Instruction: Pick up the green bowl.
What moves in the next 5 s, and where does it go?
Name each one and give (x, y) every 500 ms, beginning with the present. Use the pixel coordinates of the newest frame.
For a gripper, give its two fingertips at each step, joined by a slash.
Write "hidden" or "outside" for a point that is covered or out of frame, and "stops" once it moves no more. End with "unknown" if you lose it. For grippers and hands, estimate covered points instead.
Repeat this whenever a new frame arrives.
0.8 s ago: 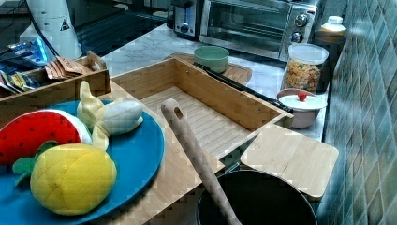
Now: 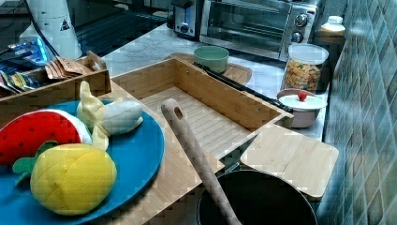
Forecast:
green bowl: (211, 59) (211, 59) (211, 59) (211, 59) (211, 59) (211, 59) (211, 59) (210, 59) (212, 58) (208, 55) (204, 43)
black robot gripper: outside outside (194, 15)/(228, 17) (195, 20)/(229, 22) (192, 30)/(225, 31) (183, 44)/(214, 46) (183, 52)/(209, 52) (186, 59)/(206, 57) (191, 63)/(202, 60) (189, 61)/(194, 59) (185, 48)/(189, 46)

